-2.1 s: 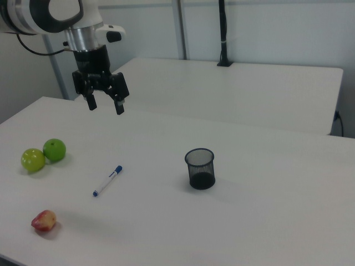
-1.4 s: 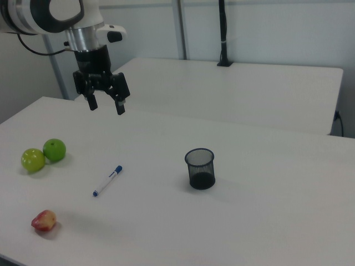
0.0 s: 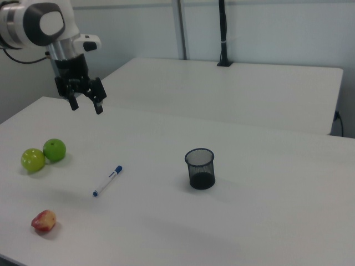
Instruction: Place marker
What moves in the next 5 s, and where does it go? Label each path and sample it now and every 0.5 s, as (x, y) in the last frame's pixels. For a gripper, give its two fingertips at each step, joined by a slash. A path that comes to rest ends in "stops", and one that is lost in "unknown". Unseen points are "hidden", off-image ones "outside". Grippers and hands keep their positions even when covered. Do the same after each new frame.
blue and white marker: (108, 181) (108, 181) (108, 181) (108, 181) (109, 182) (110, 182) (110, 176) (109, 169) (103, 145) (103, 122) (132, 124)
gripper: (100, 113)/(78, 110) (110, 137)/(88, 133) (116, 162)/(96, 157) (123, 173)/(104, 168) (125, 178)/(109, 175) (121, 178)/(114, 177) (119, 177)/(116, 177) (118, 169)/(114, 168) (113, 137)/(110, 136) (109, 118)/(105, 118) (136, 126)/(132, 126)

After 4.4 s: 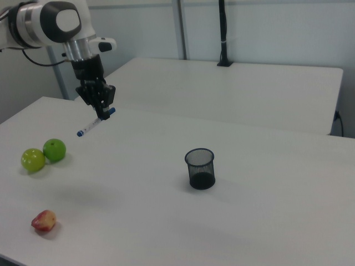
blue and white marker: (97, 122) (126, 123) (155, 125) (182, 126) (193, 134) (204, 142) (206, 147) (204, 153) (203, 162) stops
gripper: (107, 119)/(104, 118) (128, 124)/(124, 123) (166, 130)/(162, 129) (193, 118)/(188, 117) (214, 124)/(210, 123) (218, 130)/(214, 129) (214, 136)/(210, 135) (211, 140)/(206, 139) (212, 141)/(204, 138) (218, 141)/(196, 134) (210, 125)/(188, 119)

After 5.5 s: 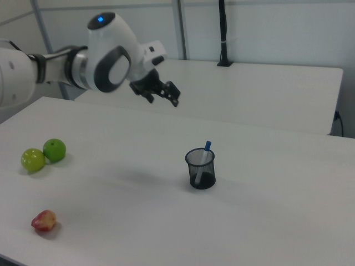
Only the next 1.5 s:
gripper: (175, 104)/(152, 101) (129, 106)/(105, 104) (104, 110)/(78, 108) (107, 115)/(82, 112)

